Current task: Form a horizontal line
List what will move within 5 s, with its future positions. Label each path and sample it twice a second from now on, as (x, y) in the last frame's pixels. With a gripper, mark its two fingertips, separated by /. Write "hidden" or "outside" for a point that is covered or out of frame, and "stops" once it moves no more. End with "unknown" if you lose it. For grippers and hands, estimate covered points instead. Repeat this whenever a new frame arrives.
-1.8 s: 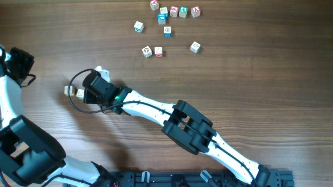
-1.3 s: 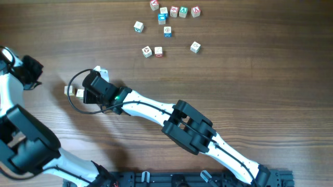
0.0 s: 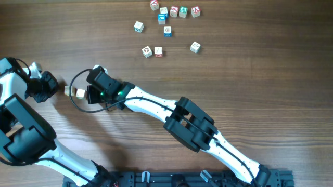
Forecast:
right gripper: (93, 96)/(94, 94) (105, 88)/(106, 86) (130, 61)/(131, 59) (121, 67)/(121, 65) (112, 73)/(111, 71) (105, 79)/(104, 77) (103, 81)/(102, 79) (102, 82)/(101, 80) (103, 81)/(102, 79) (102, 82)/(101, 80) (101, 85)/(100, 83)

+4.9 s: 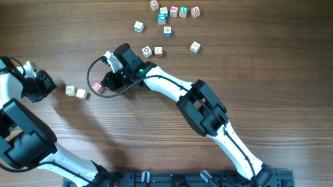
left gripper: (57, 86)/(56, 88) (57, 86)/(56, 88) (57, 86)/(56, 88) (57, 86)/(57, 88) (57, 86)/(57, 88) (58, 86)/(57, 88) (58, 86)/(57, 88) (56, 85)/(56, 87) (59, 87)/(59, 89) (67, 83)/(66, 85) (68, 85)/(68, 87)
right gripper: (101, 85)/(100, 83) (103, 85)/(102, 83) (104, 86)/(103, 84) (102, 86)/(101, 84) (101, 88)/(100, 86) (100, 91)/(99, 88) (100, 92)/(100, 90) stops

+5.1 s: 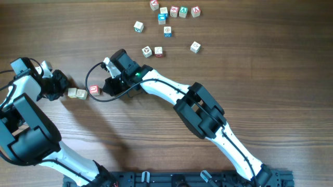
right gripper: (102, 91)/(102, 89) (102, 91)/(102, 89) (102, 91)/(102, 89) (102, 91)/(102, 89) (102, 91)/(102, 89) (101, 89)/(101, 87) (101, 81)/(100, 79) (96, 80)/(95, 78) (90, 78)/(90, 76) (91, 76)/(91, 74) (91, 80)/(90, 78)

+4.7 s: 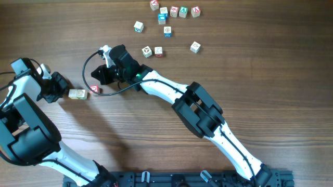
right gripper: (92, 75)/(91, 73) (90, 83)/(90, 81) (90, 86)/(89, 84) (89, 87)/(89, 85) (92, 83)/(91, 81) (96, 86)/(95, 84) (99, 90)/(98, 88) (99, 92)/(99, 90) (98, 94)/(98, 92) stops

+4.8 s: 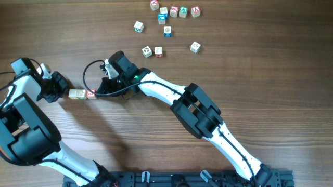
right gripper: (97, 95)/(96, 92) (98, 95)/(97, 92) (95, 96)/(95, 94) (95, 97)/(94, 95) (95, 97)/(94, 95) (95, 97)/(94, 95) (95, 97)/(94, 95) (95, 97)/(94, 95) (97, 97)/(96, 95) (103, 92)/(102, 90) (119, 78)/(119, 76)

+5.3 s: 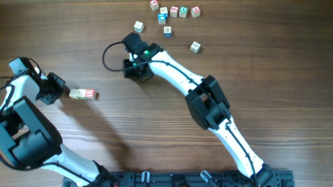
left gripper: (66, 89)/(65, 91) (69, 66)/(68, 69) (82, 65)/(82, 68) (88, 66)/(88, 69) (91, 70)/(91, 73) (93, 74)/(93, 76) (94, 81)/(94, 83) (93, 86)/(91, 87) (92, 87)/(91, 89) stops
right gripper: (129, 77)/(129, 75) (156, 68)/(158, 68) (158, 70)/(160, 70) (160, 70)/(162, 70) stops

